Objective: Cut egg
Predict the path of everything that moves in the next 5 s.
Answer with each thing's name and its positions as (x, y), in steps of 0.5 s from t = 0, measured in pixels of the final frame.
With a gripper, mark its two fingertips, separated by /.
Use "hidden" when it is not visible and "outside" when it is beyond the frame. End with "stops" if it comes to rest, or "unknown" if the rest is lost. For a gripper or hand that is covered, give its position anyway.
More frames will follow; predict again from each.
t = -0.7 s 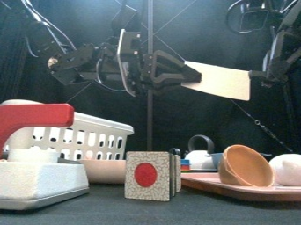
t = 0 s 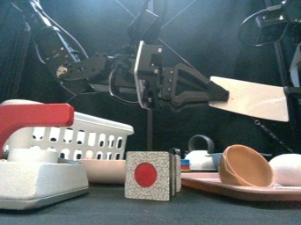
toy cleaver with cream blade: (255, 99) (262, 113) (270, 128) (270, 129) (271, 132) (271, 136) (270, 141) (269, 145) (268, 149) (267, 153) (266, 156)
brown toy eggshell: (245, 166) (245, 166) (245, 166) (245, 166) (245, 166) (245, 166) (245, 166) (245, 166) (245, 166) (244, 159) (261, 163)
white toy egg: (289, 170) (289, 170) (289, 170) (289, 170) (289, 170) (290, 170) (292, 170) (293, 170) (294, 170) (297, 168) hidden
left gripper: (229, 96)/(226, 95) (236, 112)/(233, 111) (243, 129)/(239, 127) (243, 131)/(239, 129) (243, 135)/(239, 133) (243, 139)/(239, 137) (242, 144)/(238, 142) (241, 150)/(237, 147) (239, 154)/(236, 152) (238, 160)/(234, 157) (237, 166)/(234, 163)

